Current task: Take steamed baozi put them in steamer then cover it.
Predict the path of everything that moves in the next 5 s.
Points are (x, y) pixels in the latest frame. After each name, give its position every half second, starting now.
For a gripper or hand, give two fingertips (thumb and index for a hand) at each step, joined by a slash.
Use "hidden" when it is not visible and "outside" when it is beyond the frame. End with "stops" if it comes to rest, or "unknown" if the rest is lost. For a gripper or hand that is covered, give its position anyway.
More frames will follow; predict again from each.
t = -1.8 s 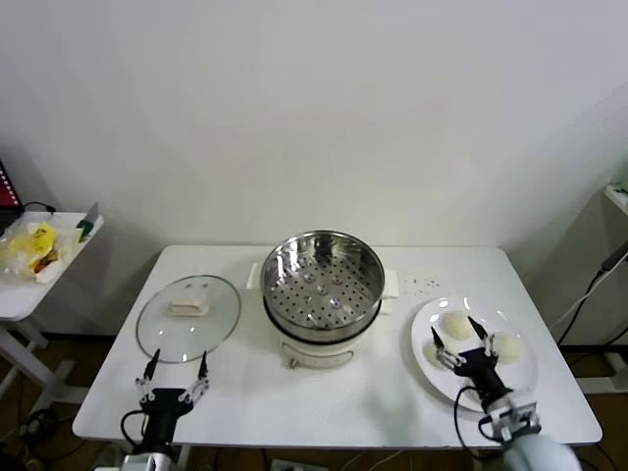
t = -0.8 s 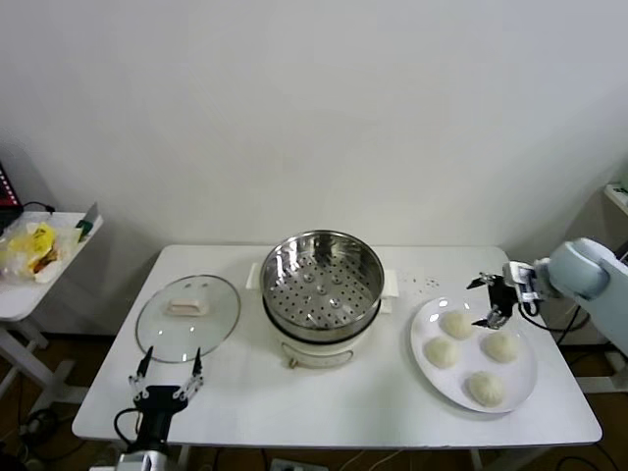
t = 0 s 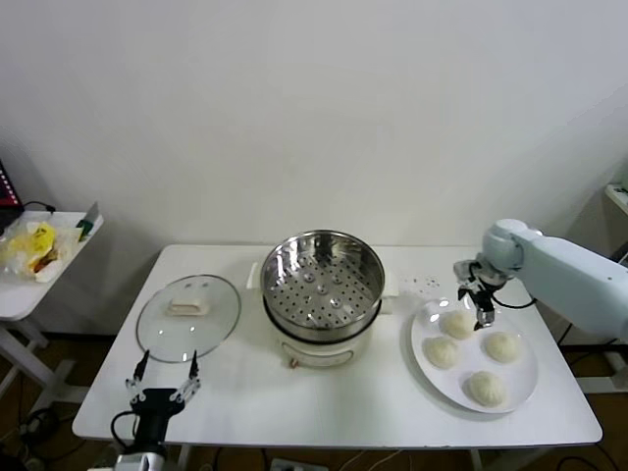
white steamed baozi: (459, 325) (456, 325) (455, 323) (453, 321) (437, 277) (393, 230) (334, 228) (321, 257) (320, 266) stops
robot's left gripper: (147, 350)/(193, 350) (145, 355)/(191, 355) (146, 361)/(192, 361) (143, 365)/(189, 365) (142, 368)/(188, 368) (144, 374)/(190, 374) (141, 371)/(188, 371) (135, 374)/(183, 373) (134, 374)/(181, 373) (135, 373)/(182, 373) (142, 369)/(189, 369)
robot's right gripper: (463, 304)/(477, 334) (458, 312)/(473, 342) (455, 312)/(470, 341) (456, 314)/(468, 337) (436, 265)/(453, 285) (368, 210)/(394, 220) (316, 234)/(343, 235) (309, 263)/(336, 261) (304, 268)/(338, 266) (323, 239)/(358, 248) (404, 231)/(424, 263)

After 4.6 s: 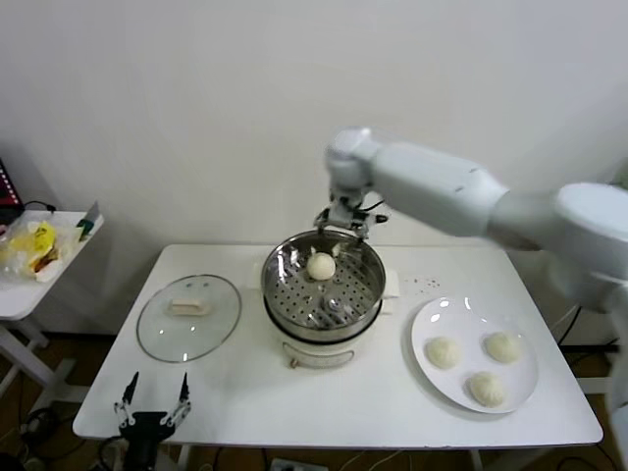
white steamed baozi: (442, 351) (442, 351) (442, 351) (442, 351) (442, 351) (440, 350) (438, 301) (380, 238) (328, 255) (299, 283) (293, 294)
robot's left gripper: (136, 372)/(184, 372) (142, 368)/(189, 369) (141, 369)/(188, 370) (139, 374)/(186, 374) (138, 377)/(185, 377) (138, 379)/(185, 379) (144, 382)/(191, 383) (152, 381)/(199, 384) (150, 379)/(198, 383) (146, 381)/(194, 384) (143, 380)/(191, 383)
robot's right gripper: (336, 231)/(370, 245) (421, 241)/(438, 274) (451, 308)/(461, 342) (447, 334)/(455, 368) (443, 338)/(451, 371) (443, 340)/(449, 367) (441, 288)/(448, 314) (379, 218)/(382, 244) (321, 242)/(323, 268) (301, 277)/(305, 302) (299, 274)/(305, 305)

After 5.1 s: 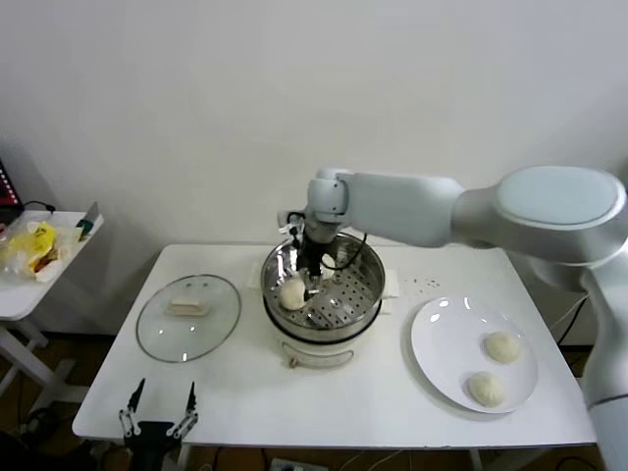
white steamed baozi: (486, 389) (486, 389) (486, 389) (486, 389) (486, 389) (484, 386) (478, 355) (427, 268) (362, 263) (345, 283) (335, 306)
robot's left gripper: (143, 378)/(191, 381) (145, 377)/(193, 380) (140, 381)/(189, 383) (142, 387)/(190, 389) (141, 393)/(189, 394) (140, 393)/(189, 394) (141, 392)/(190, 393) (147, 389)/(195, 391) (144, 394)/(192, 396) stops
robot's right gripper: (306, 266)/(312, 297) (393, 255)/(405, 289) (462, 318)/(475, 356) (489, 360)/(505, 399) (486, 369)/(502, 407) (484, 374)/(496, 405) (476, 346)/(490, 374) (414, 253)/(441, 270) (345, 259)/(378, 262) (323, 306)/(353, 302) (316, 318)/(353, 313)

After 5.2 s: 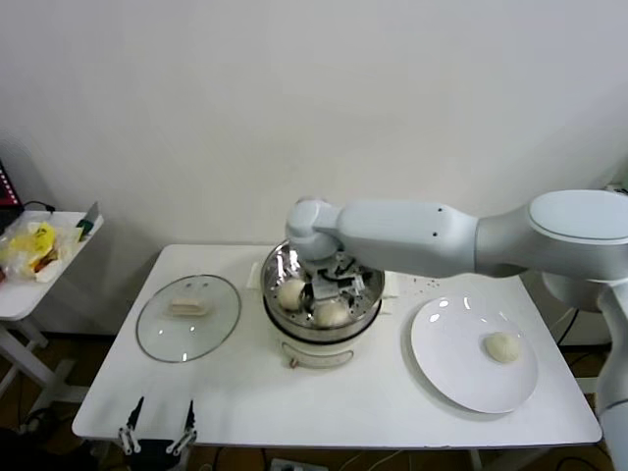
white steamed baozi: (501, 346) (501, 346) (501, 346) (501, 346) (501, 346) (501, 346) (493, 331) (457, 290) (391, 236) (348, 249) (352, 275)
robot's left gripper: (142, 396)/(190, 398) (146, 392)/(193, 396) (147, 386)/(195, 390) (147, 385)/(194, 389) (147, 388)/(194, 392) (146, 390)/(193, 394) (147, 391)/(194, 395) (158, 385)/(205, 391) (167, 381)/(214, 388) (165, 378)/(212, 385) (160, 381)/(207, 388)
robot's right gripper: (316, 312)/(354, 307) (345, 256)/(383, 268) (438, 262)/(457, 296) (499, 327)/(511, 363) (512, 334)/(521, 368) (502, 335)/(510, 368) (502, 333)/(508, 358) (466, 270)/(468, 294) (396, 217)/(398, 241) (356, 240)/(359, 264) (355, 268)/(359, 292)

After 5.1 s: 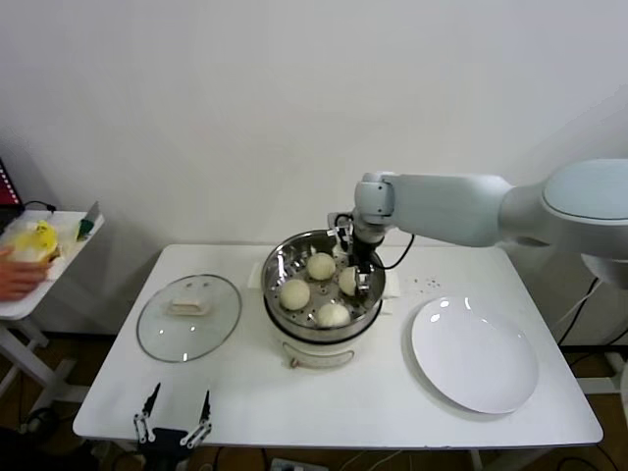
snack in yellow and clear wrapper: (37, 246) (26, 241) (18, 237) hidden hidden hidden hidden hidden hidden hidden hidden
human hand: (13, 249)/(51, 265) (15, 245)/(48, 252) (17, 242)/(46, 241) outside outside outside outside outside outside outside outside
robot's left gripper: (159, 382)/(207, 389) (158, 379)/(205, 385) (156, 367)/(203, 374) (156, 347)/(203, 355) (147, 322)/(194, 336) (160, 306)/(186, 330) (181, 293)/(190, 318) (180, 284)/(185, 307) (180, 274)/(186, 296) (183, 270)/(189, 289) (183, 280)/(185, 286)
robot's right gripper: (356, 268)/(360, 295) (356, 257)/(361, 288) (355, 214)/(357, 247) (375, 180)/(359, 213) (428, 177)/(395, 197) (489, 226)/(450, 233) (520, 272)/(480, 274) (530, 290)/(488, 290) (531, 296)/(489, 295) (524, 301)/(482, 302) (521, 299)/(480, 301)

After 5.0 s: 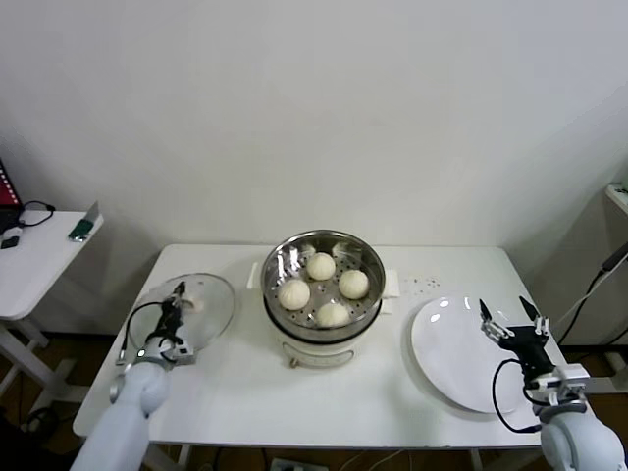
glass lid with cream handle: (182, 315) (174, 294) (166, 273) (223, 265) (296, 261) (329, 268) (326, 275) stops
snack in yellow and clear wrapper: hidden hidden hidden hidden hidden (29, 228) (38, 241) (38, 245) stops
human hand: outside outside outside outside outside (5, 249)/(36, 255) (8, 264)/(34, 275) outside outside outside outside
robot's left gripper: (183, 280)/(185, 286) (162, 273)/(163, 275) (144, 241)/(145, 243) (213, 210)/(214, 213) (292, 223)/(293, 226) (327, 229)/(328, 232) (323, 234)/(324, 237) (322, 239)/(323, 241) (322, 239)/(322, 245) (324, 232)/(326, 257) (295, 243)/(306, 274)
robot's right gripper: (521, 299)/(480, 301) (522, 293)/(481, 296) (516, 289)/(476, 293) (506, 288)/(467, 292) (513, 291)/(474, 295) (521, 295)/(481, 298) stops

